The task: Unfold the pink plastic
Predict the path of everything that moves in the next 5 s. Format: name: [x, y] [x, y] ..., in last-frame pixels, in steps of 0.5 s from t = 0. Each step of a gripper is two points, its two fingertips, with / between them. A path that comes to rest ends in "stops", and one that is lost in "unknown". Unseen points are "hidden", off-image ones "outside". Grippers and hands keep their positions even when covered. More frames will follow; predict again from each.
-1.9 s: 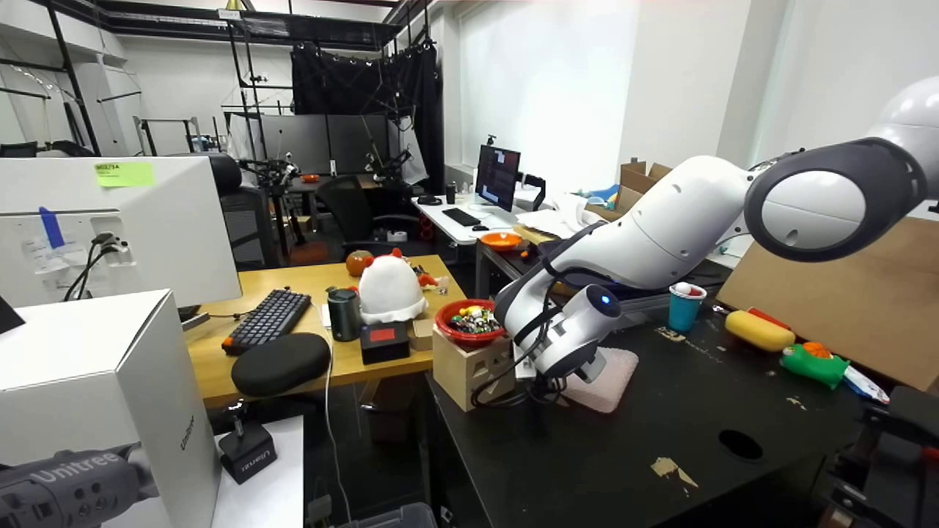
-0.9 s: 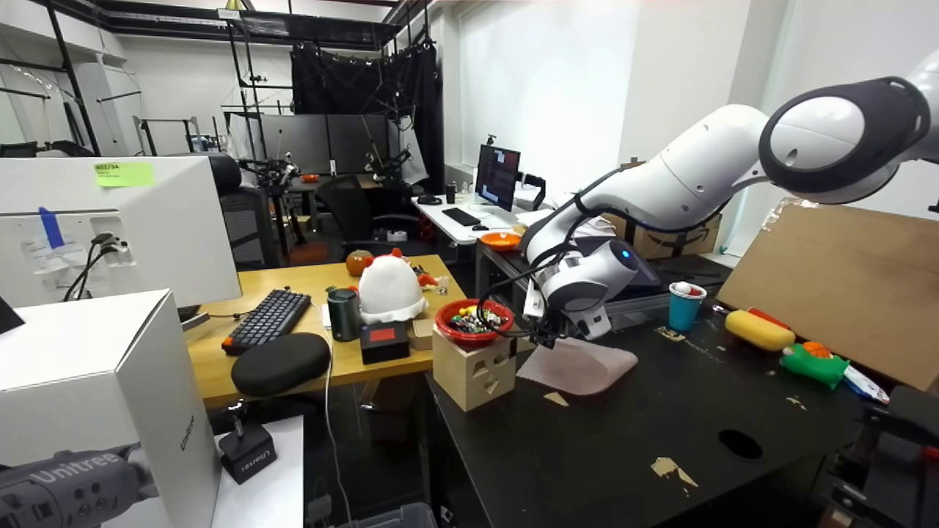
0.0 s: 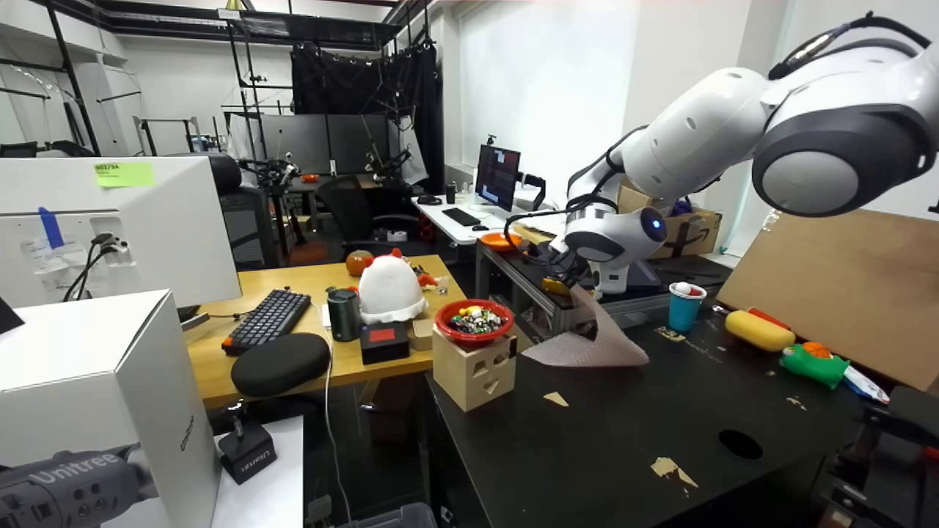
pink bubble wrap sheet: [593, 342] [600, 342] [638, 382] [640, 384] [605, 347] [621, 353] [637, 360] [659, 374] [693, 359] [695, 357] [643, 343]
gripper: [566, 281]/[567, 280] [582, 273]/[582, 273] [621, 299]/[621, 298] [630, 293]/[631, 293] [582, 241]/[582, 241] [597, 235]/[597, 235] [618, 266]/[618, 265] [642, 288]/[643, 288] [683, 270]/[683, 270] [682, 266]/[683, 266] [627, 267]/[627, 267]

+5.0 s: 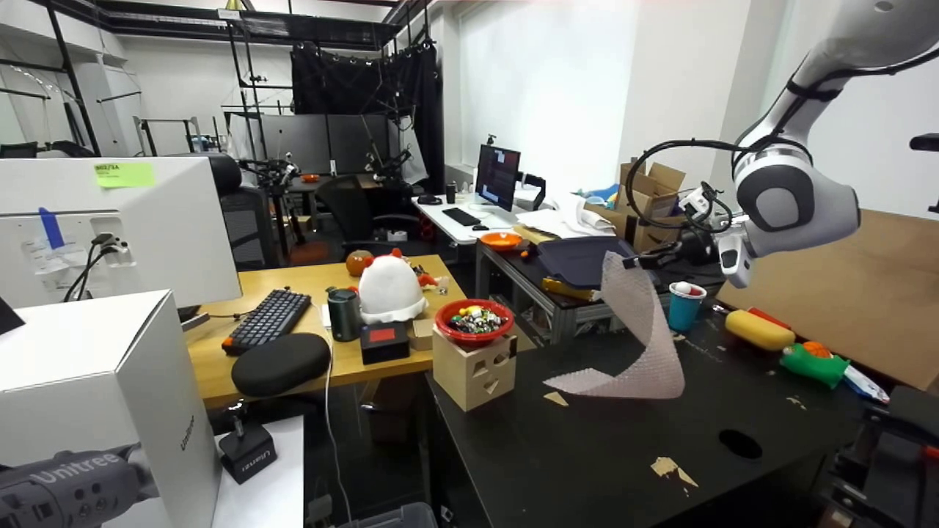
pink bubble wrap sheet: [643, 343] [636, 335] [655, 343] [682, 368] [670, 384] stops
gripper: [627, 267]/[627, 267] [621, 262]/[621, 262] [646, 267]/[647, 267] [701, 267]/[706, 267] [746, 249]/[772, 249] [707, 255]/[735, 252] [628, 301]/[645, 288] [624, 326]/[624, 302] [644, 323]/[625, 296] [666, 304]/[630, 286] [682, 266]/[638, 260]

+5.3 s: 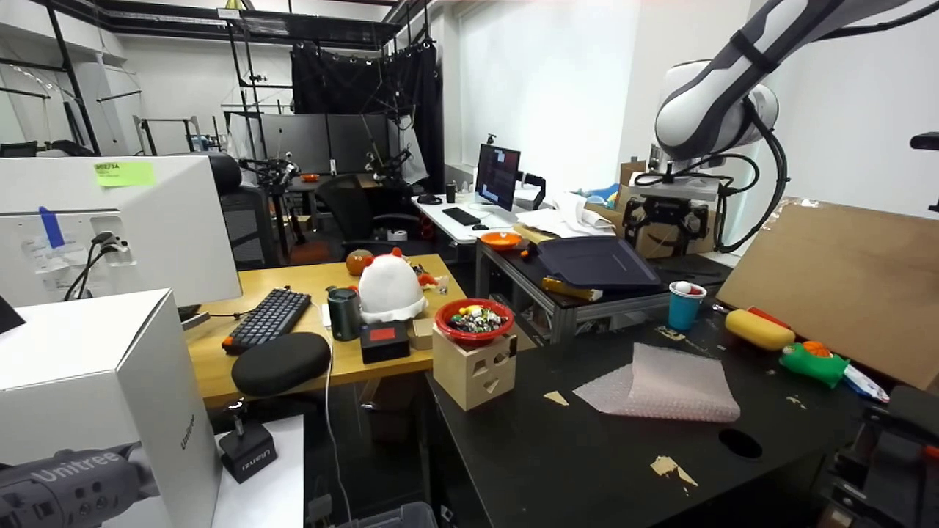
gripper: [681, 255]/[636, 247] [684, 259]/[639, 253] [681, 261]/[638, 263] [654, 267]/[618, 275] [624, 278]/[592, 288] [608, 302]/[576, 307] [612, 326]/[577, 328] [613, 355]/[576, 354] [614, 369]/[576, 363] [616, 376]/[582, 368] [622, 390]/[590, 381]

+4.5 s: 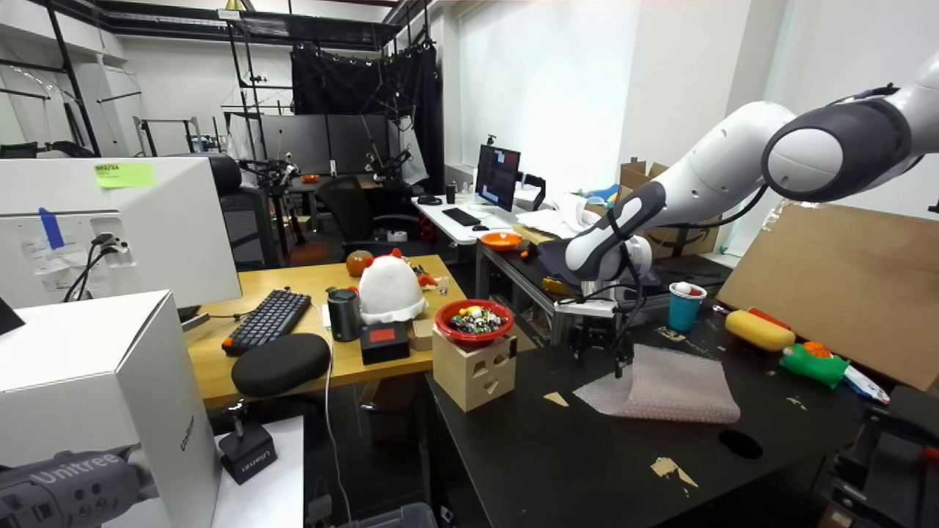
pink bubble wrap sheet: [668, 386] [668, 386] [668, 386] [668, 386] [668, 386] [669, 387] [670, 388] [656, 375] [637, 356] [629, 317] [616, 269]
gripper: [617, 377]/[582, 369] [622, 390]/[590, 381] [618, 385]/[589, 374] [618, 384]/[589, 373] [619, 384]/[589, 374] [624, 389]/[594, 379] [626, 394]/[611, 389] [617, 384]/[615, 384] [604, 357]/[601, 356] [598, 309]/[596, 309] [609, 246]/[607, 246]

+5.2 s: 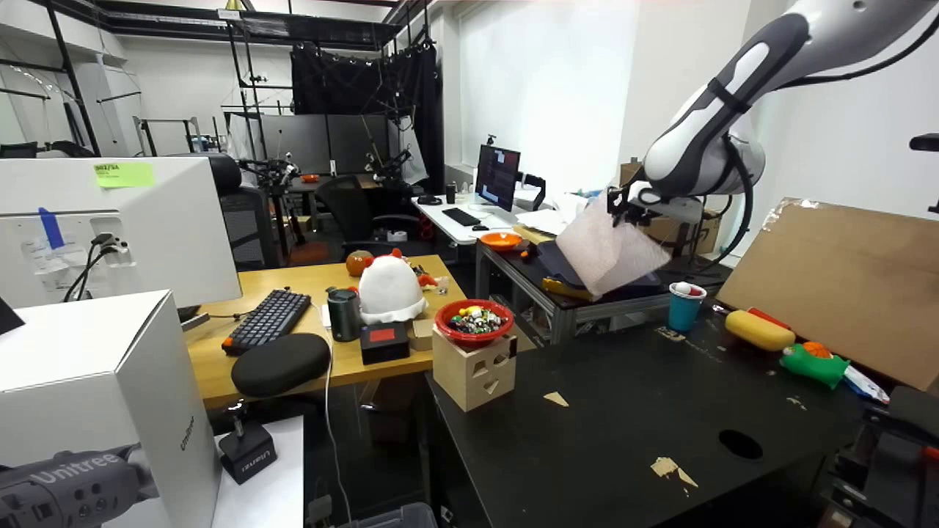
pink bubble wrap sheet: [607, 251] [627, 244] [651, 247] [686, 270] [701, 285] [685, 318] [668, 352] [665, 376] [668, 386] [665, 387] [655, 392]
gripper: [616, 225]/[614, 224] [638, 186]/[636, 185] [674, 191]/[671, 190] [708, 198]/[706, 198] [719, 192]/[716, 193] [693, 227]/[690, 228] [645, 290]/[643, 291] [633, 318]/[631, 319] [638, 329]/[636, 331] [622, 339]/[620, 341] [596, 346]/[594, 348]

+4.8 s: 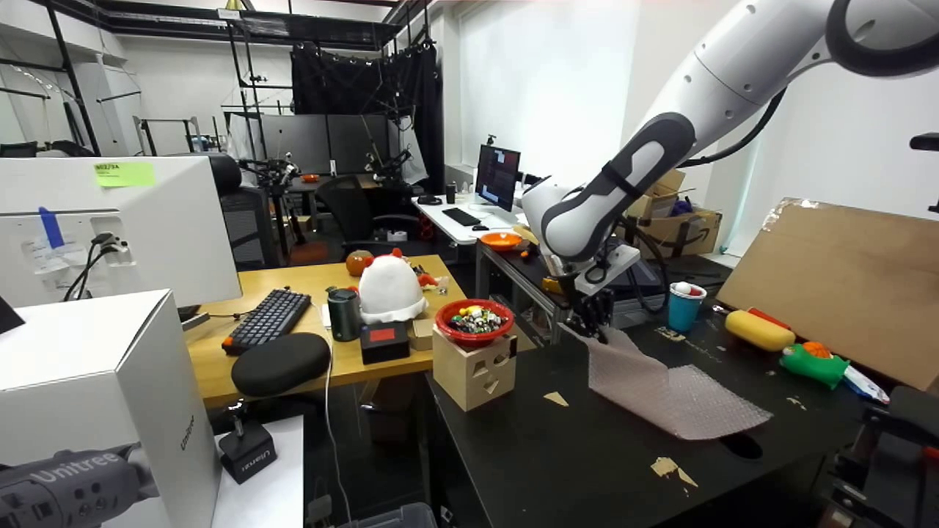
pink bubble wrap sheet: [659, 387] [648, 399] [638, 410] [634, 415] [634, 415] [634, 415] [635, 414] [639, 406] [644, 392] [649, 393] [653, 395]
gripper: [604, 342]/[602, 343] [592, 350]/[583, 358] [591, 334]/[567, 344] [613, 328]/[581, 337] [647, 354]/[609, 357] [681, 378]/[639, 374] [703, 410]/[662, 397] [688, 407]/[656, 387] [695, 400]/[670, 376] [703, 400]/[674, 376] [711, 392]/[679, 371]

